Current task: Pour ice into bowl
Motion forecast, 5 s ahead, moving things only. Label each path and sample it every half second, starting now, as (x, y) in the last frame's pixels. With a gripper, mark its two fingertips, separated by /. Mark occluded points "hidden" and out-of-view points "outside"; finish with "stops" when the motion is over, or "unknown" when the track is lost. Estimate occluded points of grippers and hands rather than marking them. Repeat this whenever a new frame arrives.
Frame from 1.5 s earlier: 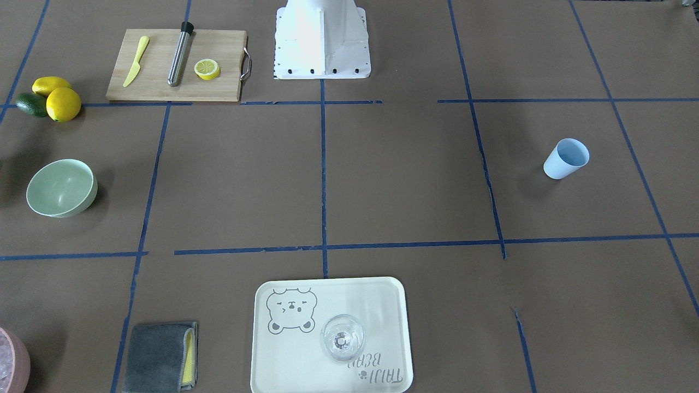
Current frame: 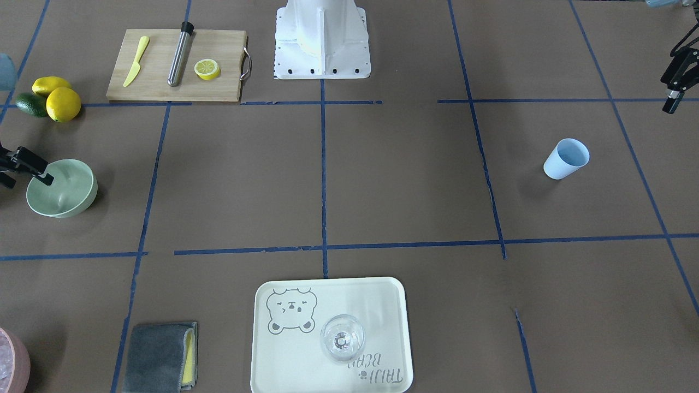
green bowl: (61, 188) (62, 184) (62, 180) (70, 175) (162, 167) (253, 159) (293, 151) (316, 143) (335, 139) (350, 140) (369, 139)
robot's left gripper: outside/(669, 113) outside/(657, 117) (674, 128)/(629, 123) (653, 122)/(611, 118) (622, 125)/(584, 123) (594, 132)/(560, 132) (577, 145)/(543, 145) (581, 153)/(546, 155) (576, 157)/(542, 159) (571, 163)/(537, 165) (583, 169)/(550, 173)
robot's right gripper: (55, 182)/(20, 184) (57, 185)/(36, 186) (53, 183)/(51, 184) (55, 183)/(53, 183) (160, 178)/(158, 177) (247, 161)/(245, 160) (281, 150)/(279, 150) (298, 143)/(296, 143) (308, 142)/(306, 142) (327, 143)/(325, 143) (344, 141)/(342, 141)

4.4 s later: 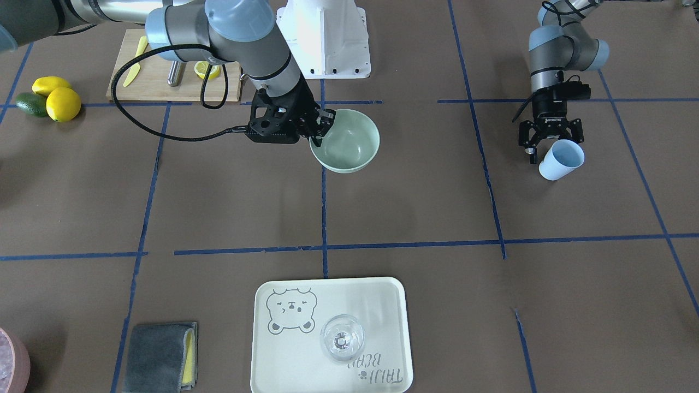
green bowl: (345, 141) (364, 139) (381, 142) (395, 147) (406, 156) (413, 162) stops
light blue cup: (561, 159) (564, 160) (568, 160) (571, 157) (572, 149) (561, 145) (529, 148) (497, 151) (468, 147) stops
robot's left gripper: (569, 163)/(536, 164) (582, 168)/(548, 171) (577, 174)/(552, 177) (586, 169)/(558, 170) (590, 161)/(561, 161) (576, 161)/(545, 161) (543, 169)/(509, 170) (523, 166)/(489, 170) (487, 159)/(458, 167) (483, 153)/(464, 164) (480, 150)/(472, 162)
robot's right gripper: (321, 144)/(319, 144) (342, 141)/(340, 141) (353, 142)/(351, 142) (376, 154)/(374, 154) (401, 161)/(384, 161) (398, 158)/(360, 159) (314, 163)/(277, 165) (297, 164)/(260, 166) stops

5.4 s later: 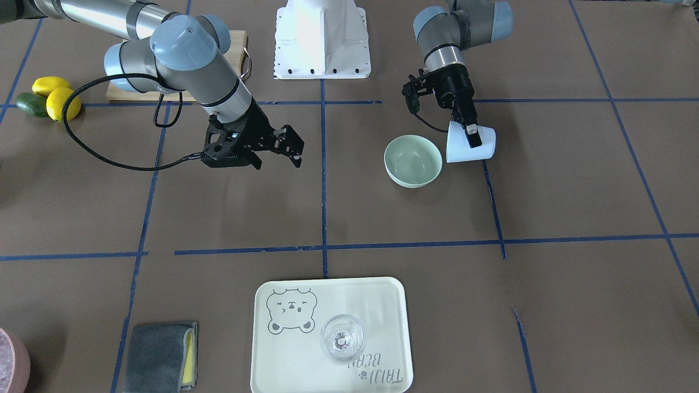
light blue cup: (471, 142) (474, 142) (473, 139) (470, 136) (479, 128) (492, 119) (514, 116) (547, 120) (580, 125) (596, 131) (598, 139)
robot's left gripper: (478, 148)/(477, 159) (481, 147)/(483, 158) (481, 147)/(483, 158) (479, 146)/(479, 155) (473, 136)/(465, 141) (500, 129)/(481, 132) (546, 129)/(518, 132) (591, 142)/(558, 143) (608, 144)/(575, 141) (604, 150)/(574, 146) (612, 158)/(582, 156)
robot's right gripper: (297, 165)/(261, 167) (298, 165)/(261, 167) (298, 165)/(262, 167) (301, 164)/(264, 166) (305, 161)/(268, 163) (317, 155)/(281, 158) (330, 148)/(294, 152) (335, 144)/(299, 148) stops

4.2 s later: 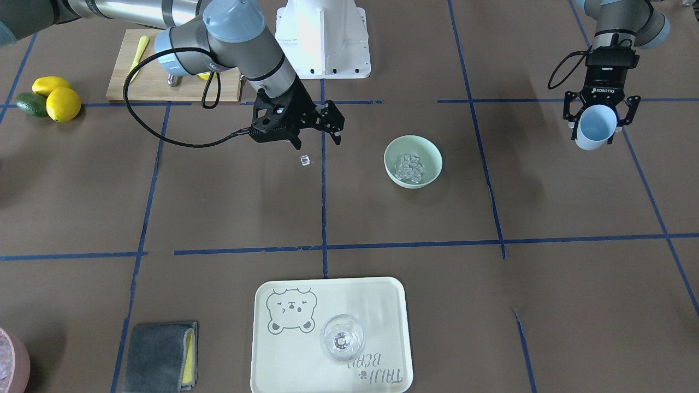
light blue cup: (595, 127) (597, 135) (598, 142) (600, 150) (599, 158) (594, 161) (592, 164) (591, 167) (586, 169) (582, 172) (579, 174)
robot's left gripper: (605, 145)/(573, 141) (607, 154)/(578, 151) (613, 161)/(583, 160) (610, 165)/(582, 164) (611, 171)/(582, 172) (606, 175)/(578, 176) (603, 176)/(575, 177) (604, 180)/(576, 181) (603, 182)/(575, 184) (596, 184)/(568, 186) (600, 181)/(563, 184)
robot's right gripper: (338, 143)/(301, 147) (338, 142)/(302, 147) (338, 142)/(302, 146) (355, 145)/(319, 148) (389, 159)/(352, 161) (401, 167)/(367, 167) (388, 169)/(381, 169) (392, 168)/(390, 168) (397, 169)/(395, 169) (398, 166)/(396, 167) (389, 161)/(387, 161)

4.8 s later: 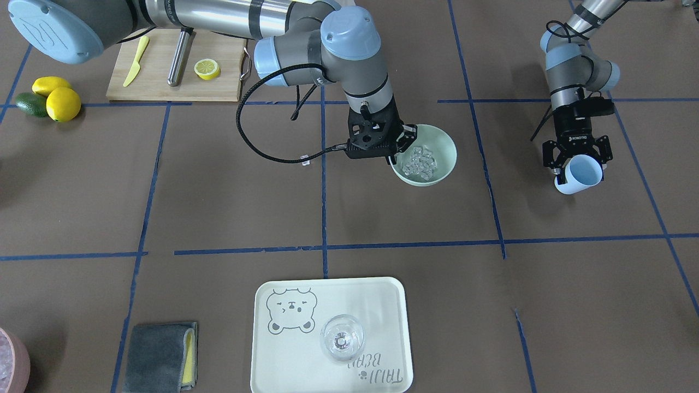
green bowl: (423, 155) (407, 149) (390, 143) (371, 137) (313, 132) (257, 136) (178, 151) (99, 165) (68, 171) (60, 174) (60, 175)
pile of ice cubes: (418, 163) (403, 157) (388, 151) (370, 146) (315, 140) (264, 143) (187, 156) (111, 169) (81, 175) (73, 178) (72, 180)
robot's left gripper: (597, 183)/(565, 186) (600, 180)/(563, 183) (602, 177)/(565, 180) (606, 169)/(568, 171) (613, 164)/(571, 165) (656, 173)/(606, 172) outside/(656, 175) outside/(676, 171) outside/(695, 169) stops
robot's right gripper: (395, 163)/(393, 164) (384, 161)/(382, 161) (377, 161)/(376, 162) (345, 145)/(343, 145) (290, 138)/(288, 138) (224, 145)/(222, 145) (146, 155)/(144, 156) (85, 171)/(83, 172) (41, 178)/(39, 179) (42, 177)/(35, 178) (38, 173)/(9, 179)

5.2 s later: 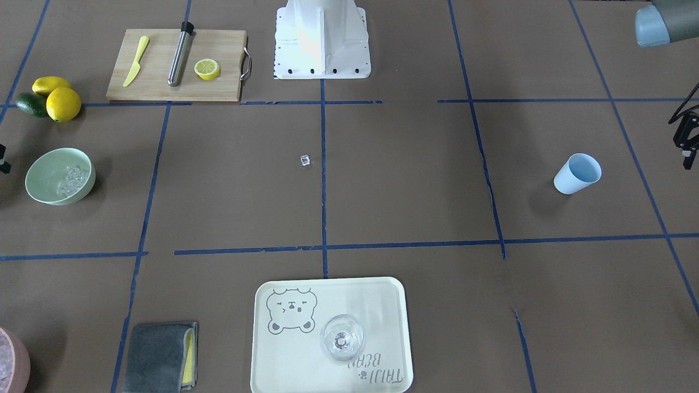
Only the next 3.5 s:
robot's left gripper: outside/(692, 168) outside outside outside outside stops
robot's right gripper: (14, 170)/outside outside outside outside stops

